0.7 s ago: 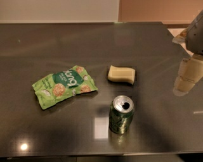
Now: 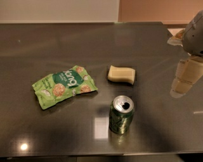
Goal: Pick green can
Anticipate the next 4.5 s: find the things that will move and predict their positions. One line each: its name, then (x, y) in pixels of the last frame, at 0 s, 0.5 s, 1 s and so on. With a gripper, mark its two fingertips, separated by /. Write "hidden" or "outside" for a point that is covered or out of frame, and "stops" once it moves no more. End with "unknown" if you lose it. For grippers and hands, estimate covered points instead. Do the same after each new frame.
green soda can: (121, 115) (121, 115) (121, 115) (121, 115) (121, 115) (121, 116) (121, 117) (121, 111) (122, 96) (122, 85)
robot gripper: (169, 42)/(175, 96) (154, 53)/(167, 109) (139, 64)/(159, 121) (128, 72)/(152, 132) (120, 79)/(144, 139) (117, 89)/(133, 133) (113, 99)/(122, 128) (113, 93)/(121, 119) (114, 80)/(121, 103) (115, 69)/(121, 92)

